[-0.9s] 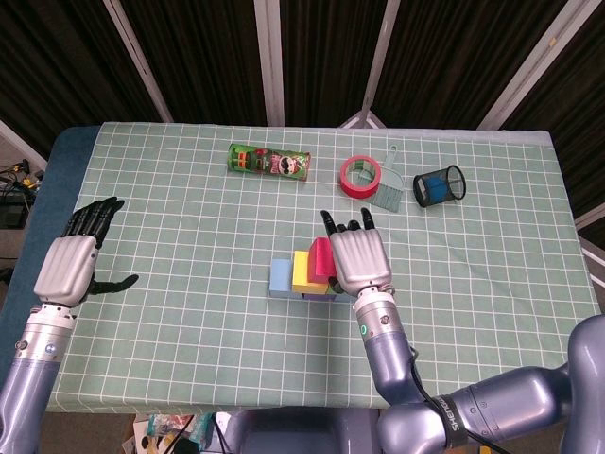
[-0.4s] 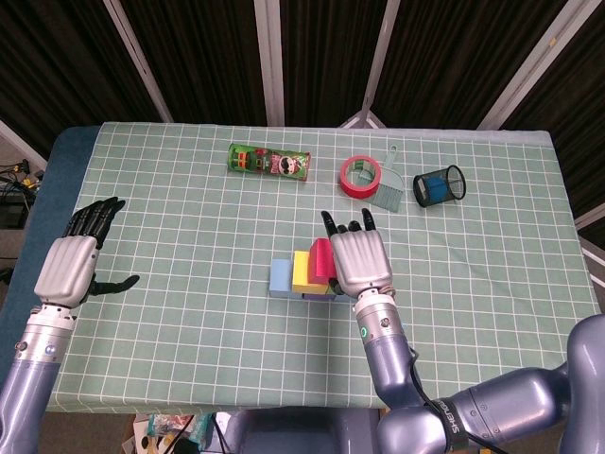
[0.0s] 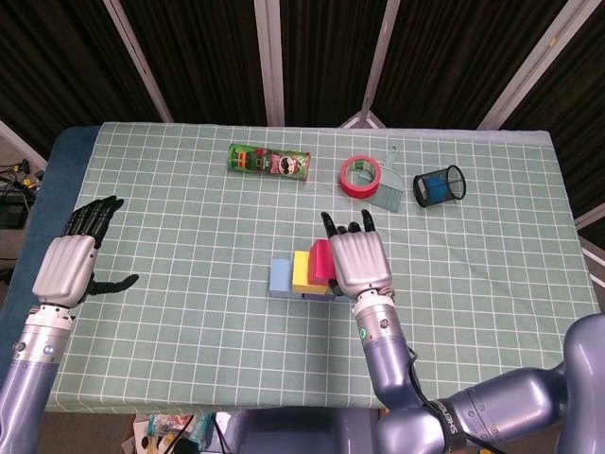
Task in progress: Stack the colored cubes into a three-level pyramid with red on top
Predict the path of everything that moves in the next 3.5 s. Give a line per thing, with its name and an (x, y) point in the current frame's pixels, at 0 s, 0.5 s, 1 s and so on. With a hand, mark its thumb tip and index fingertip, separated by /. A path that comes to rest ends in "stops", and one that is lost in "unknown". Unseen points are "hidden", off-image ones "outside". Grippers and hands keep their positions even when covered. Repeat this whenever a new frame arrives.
right robot hand: (332, 282)/(323, 213) (332, 283)/(325, 214) (331, 283)/(324, 214) (329, 283)/(323, 215) (329, 284)/(322, 216) (337, 290)/(326, 220) (382, 281)/(376, 209) (465, 277)/(475, 205)

